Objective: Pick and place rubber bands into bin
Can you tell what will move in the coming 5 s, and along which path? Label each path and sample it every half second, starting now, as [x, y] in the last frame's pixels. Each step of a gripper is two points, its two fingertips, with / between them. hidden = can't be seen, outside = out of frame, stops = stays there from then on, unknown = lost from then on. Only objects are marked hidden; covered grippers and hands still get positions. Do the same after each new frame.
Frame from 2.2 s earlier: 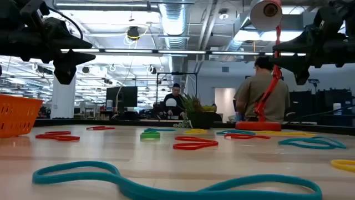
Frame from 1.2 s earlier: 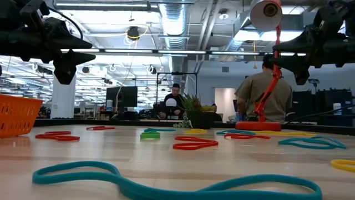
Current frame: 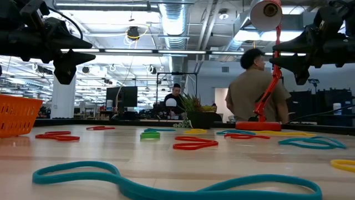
robot's right gripper: [272, 51]/[269, 62] [272, 51]/[269, 62] [272, 51]/[269, 62] [272, 51]/[269, 62] [272, 52]/[269, 61] [272, 51]/[269, 60] [270, 51]/[268, 60] [270, 51]/[268, 60] [270, 51]/[268, 60] [271, 38]/[269, 48] [271, 36]/[269, 47]

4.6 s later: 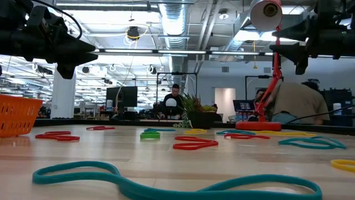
yellow rubber band: [284, 133] [284, 133] [284, 133] [284, 133] [284, 133] [285, 133] [285, 133] [231, 113] [177, 93] [161, 95] [144, 96]
robot's left gripper: [96, 57]/[94, 50] [96, 57]/[94, 50] [97, 57]/[95, 50] [95, 36]/[94, 29] [107, 47]/[109, 43] [111, 43]/[113, 39] [112, 42]/[113, 37] [113, 38]/[113, 33] [141, 32]/[140, 27] [150, 57]/[148, 54] [148, 57]/[148, 57]
robot's right gripper: [271, 36]/[269, 47] [271, 34]/[270, 45] [272, 32]/[270, 42] [271, 95]/[274, 98] [282, 133]/[286, 131] [283, 138]/[286, 136] [270, 130]/[270, 130] [208, 71]/[208, 71] [166, 54]/[166, 54] [143, 45]/[143, 45] [146, 52]/[146, 52]

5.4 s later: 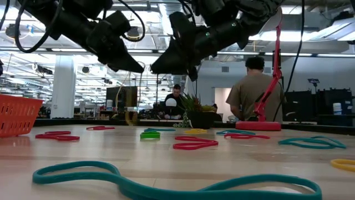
red rubber band: [100, 128] [100, 128] [100, 128] [100, 128] [100, 128] [100, 128] [100, 128] [99, 128] [101, 126] [105, 124] [109, 122]
robot's left gripper: [143, 70]/[143, 70] [101, 46]/[101, 46] [7, 49]/[7, 49] outside [52, 77]/[50, 74] [90, 80]/[92, 79] [102, 112]/[105, 112] [104, 127]/[107, 127] [111, 126]/[114, 126] [110, 128]/[113, 128] [113, 127]/[113, 127]
robot's right gripper: [152, 70]/[154, 73] [161, 84]/[164, 88] [161, 84]/[164, 88] [161, 84]/[164, 88] [160, 84]/[163, 87] [155, 76]/[159, 80] stops

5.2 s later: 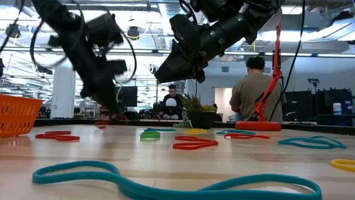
red rubber band: [111, 121] [33, 62] hidden hidden hidden hidden hidden hidden hidden hidden hidden
yellow rubber band: [195, 131] [195, 131] [195, 131] [195, 131] [195, 131] [195, 131] [195, 131] [195, 131] [192, 127] [159, 97] [152, 86]
robot's left gripper: [117, 112]/[117, 112] [38, 39]/[38, 39] outside outside [54, 61]/[50, 56] [93, 43]/[92, 41] [97, 46]/[96, 44] [97, 45]/[97, 42] [98, 44]/[97, 42] [103, 42]/[103, 41] [113, 34]/[111, 31]
robot's right gripper: [156, 77]/[159, 81] [156, 77]/[159, 81] [156, 77]/[159, 81] [156, 78]/[160, 82] [173, 96]/[177, 98] [198, 112]/[204, 112] [201, 121]/[207, 120] [197, 129]/[203, 128] [197, 129]/[197, 129] [154, 64]/[154, 64] [147, 56]/[147, 56]

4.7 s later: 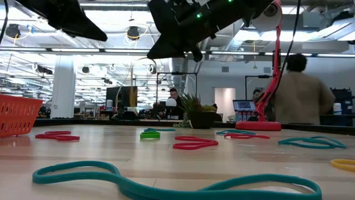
yellow rubber band: [140, 80] [143, 76] [132, 58] [132, 59] [129, 63] [120, 71] [87, 82] [39, 92] [9, 96] [7, 93] hidden
robot's left gripper: [107, 38]/[106, 37] [116, 38]/[115, 35] [122, 33]/[119, 28] [124, 29]/[121, 26] [127, 34]/[126, 33] [123, 41]/[123, 41] [59, 49]/[59, 49] outside outside outside outside
robot's right gripper: [149, 57]/[149, 57] [140, 47]/[140, 47] [134, 33]/[134, 33] [135, 33]/[135, 33] [132, 27]/[132, 27] [133, 35]/[134, 36] [147, 68]/[150, 70] stops

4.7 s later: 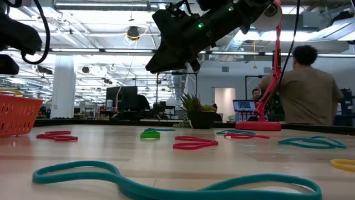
teal rubber band: [159, 130] [159, 130] [159, 130] [159, 130] [159, 130] [159, 130] [159, 130] [155, 130] [126, 99] [6, 78] hidden
robot's left gripper: outside outside [41, 41]/[28, 33] [93, 45]/[90, 42] [136, 85]/[137, 85] [150, 121]/[152, 122] [152, 126]/[155, 127] [151, 127]/[151, 127] [113, 70]/[113, 70] outside outside
robot's right gripper: [147, 69]/[150, 71] [147, 69]/[150, 71] [147, 69]/[150, 71] [147, 69]/[150, 71] [148, 71]/[152, 72] [200, 112]/[203, 112] [196, 110]/[199, 110] [192, 110]/[195, 110] [191, 111]/[194, 111] stops

